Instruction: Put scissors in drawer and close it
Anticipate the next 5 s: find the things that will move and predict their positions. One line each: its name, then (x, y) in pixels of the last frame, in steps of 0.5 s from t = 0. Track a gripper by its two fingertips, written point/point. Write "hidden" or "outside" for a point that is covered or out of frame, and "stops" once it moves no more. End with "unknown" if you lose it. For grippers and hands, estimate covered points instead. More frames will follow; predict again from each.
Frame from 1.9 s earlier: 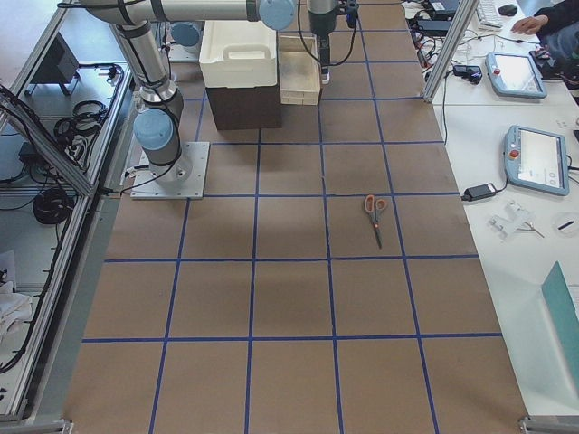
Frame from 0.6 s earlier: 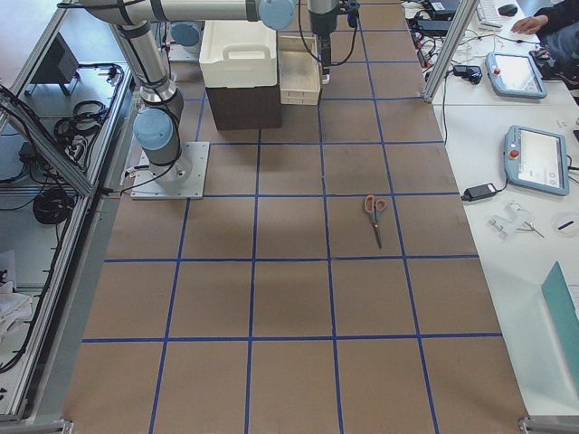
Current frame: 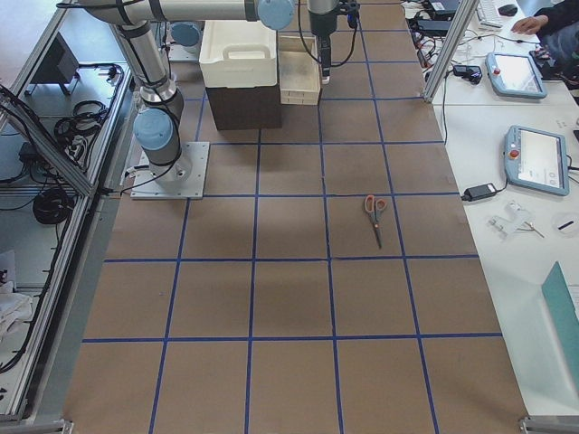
robot's right gripper: (325, 58)/(326, 76) (324, 57)/(326, 74) (325, 53)/(326, 72) (325, 57)/(327, 75) (329, 69)/(332, 88) (331, 98)/(344, 117) (335, 127)/(356, 142) (340, 150)/(364, 161) (348, 166)/(373, 174) (352, 186)/(378, 191) (357, 204)/(384, 207)

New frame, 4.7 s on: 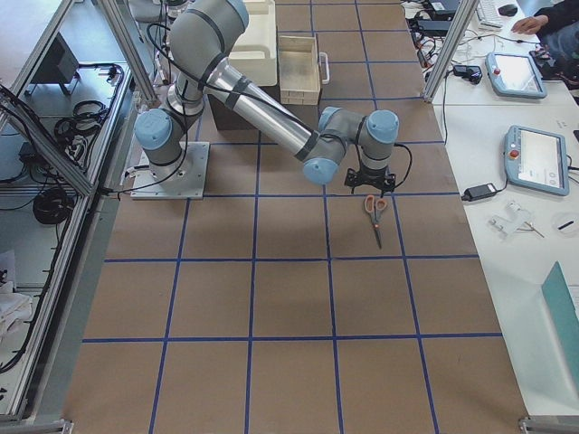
orange-handled scissors: (375, 218) (375, 218) (375, 218) (375, 218) (375, 218) (375, 218) (376, 216) (379, 204) (375, 165) (362, 119) (347, 91)
robot's right gripper: (353, 191)/(380, 196) (359, 209)/(386, 211) (359, 217)/(384, 217) (362, 219)/(387, 218) (361, 220)/(386, 219) (361, 221)/(383, 219) (368, 220)/(378, 219) (373, 207)/(384, 206) (370, 170)/(380, 168) (357, 122)/(367, 122) (341, 86)/(352, 86)

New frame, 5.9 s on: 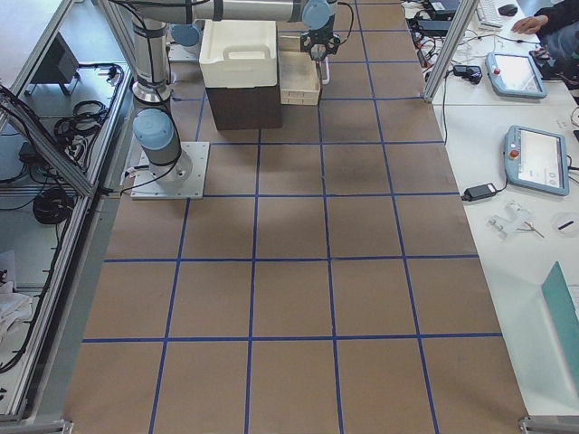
orange-handled scissors: (318, 57) (310, 57) (302, 57) (301, 62) (299, 67) (299, 70) stops
robot's left gripper: outside outside outside outside outside outside outside outside outside (339, 4)/(340, 16) (347, 34)/(346, 46)
robot's right gripper: (313, 61)/(322, 62) (302, 62)/(311, 63) (296, 62)/(305, 63) (293, 65)/(302, 66) (292, 68)/(301, 69) (293, 66)/(304, 67) (297, 51)/(318, 57) (319, 52)/(334, 65) (332, 65)/(339, 82) (336, 67)/(342, 85) (330, 59)/(335, 77)

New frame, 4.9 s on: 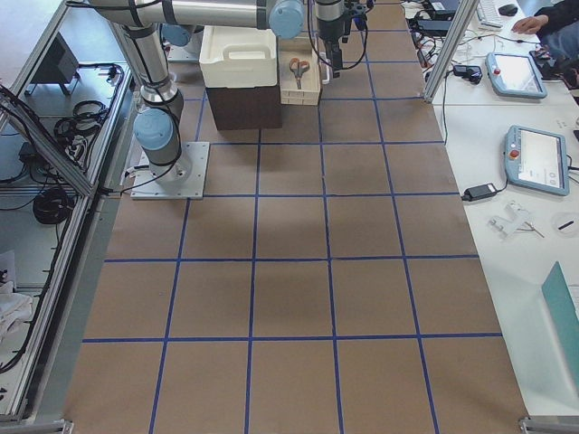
orange-handled scissors: (299, 71) (299, 71) (299, 71) (299, 71) (298, 71) (296, 71) (292, 71) (288, 71) (283, 71) (279, 71) (276, 71)
wooden drawer with white handle: (299, 70) (299, 70) (299, 70) (299, 70) (298, 70) (296, 70) (292, 69) (288, 69) (283, 69) (279, 69) (275, 69)
robot's left gripper: (346, 31)/(346, 43) (349, 52)/(348, 64) (342, 60)/(341, 73) (337, 60)/(335, 73) (333, 58)/(331, 71) (330, 57)/(328, 69) (328, 55)/(326, 67) (323, 52)/(321, 64) (316, 50)/(314, 62) (311, 47)/(309, 60) (308, 47)/(305, 59)

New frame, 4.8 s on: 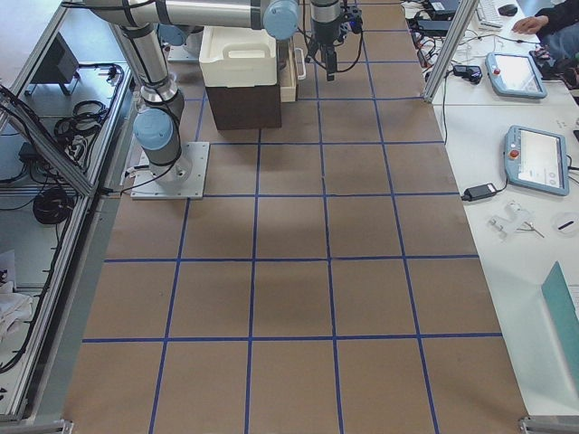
wooden drawer with white handle: (276, 69) (274, 69) (273, 69) (272, 69) (272, 69) (271, 69) (268, 69) (265, 69) (263, 69) stops
robot's left gripper: (309, 47)/(307, 60) (306, 44)/(303, 57) (312, 48)/(310, 61) (313, 52)/(311, 64) (308, 52)/(307, 65) (304, 52)/(303, 65) (300, 51)/(299, 64) (296, 50)/(295, 63) (293, 50)/(292, 63) stops

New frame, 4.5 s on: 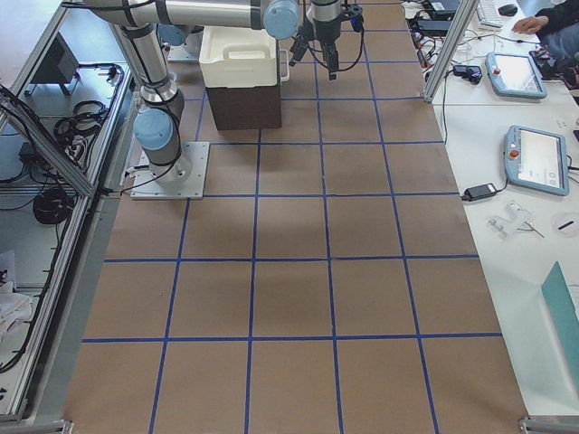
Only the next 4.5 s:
robot's left gripper: (292, 51)/(291, 63) (291, 51)/(290, 63) (294, 49)/(293, 62) (305, 42)/(304, 54) (313, 14)/(314, 27) outside outside outside outside outside

